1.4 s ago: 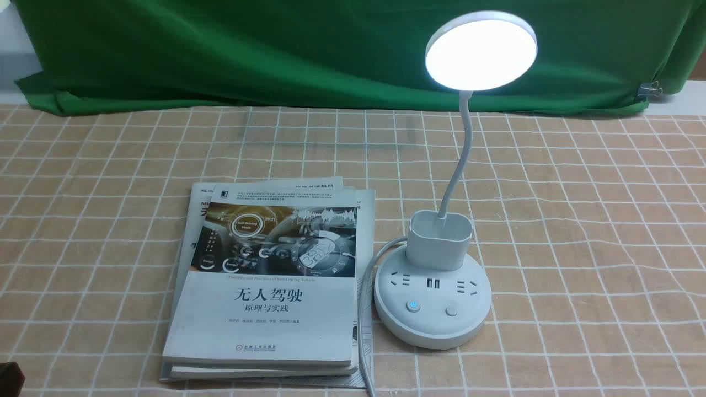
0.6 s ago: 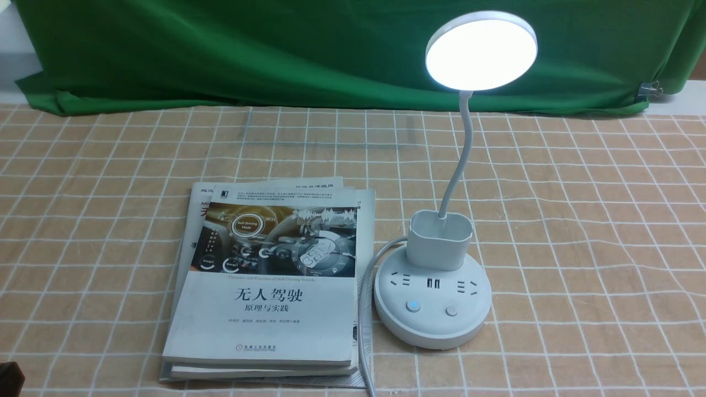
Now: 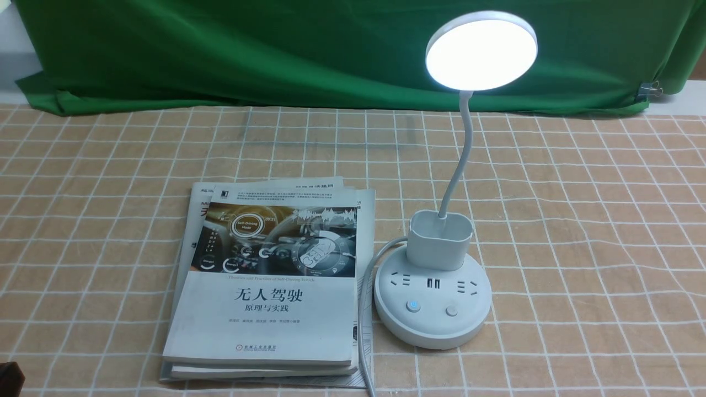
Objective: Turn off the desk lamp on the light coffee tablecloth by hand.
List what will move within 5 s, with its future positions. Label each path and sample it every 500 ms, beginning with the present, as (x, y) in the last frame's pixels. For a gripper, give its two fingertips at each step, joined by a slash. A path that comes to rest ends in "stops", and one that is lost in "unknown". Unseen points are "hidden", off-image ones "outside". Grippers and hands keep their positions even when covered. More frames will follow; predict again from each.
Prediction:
robot's right gripper: outside outside outside (543, 332)/(546, 331) (474, 311)/(476, 311) (453, 300)/(455, 300) (446, 313)/(448, 312) (449, 294)/(452, 293) (451, 307)/(453, 306) (451, 297)/(454, 297) (447, 298)/(450, 297)

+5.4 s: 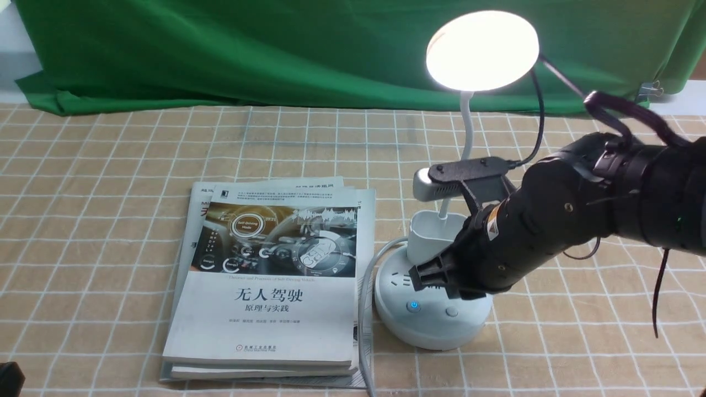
robot's right gripper: (452, 288)/(455, 288) (450, 306)/(453, 306) (450, 296)/(452, 295) (449, 304)/(452, 303) (452, 289)/(455, 289) (526, 328)/(530, 327) (564, 317)/(571, 314) (692, 333)/(694, 333) outside outside outside

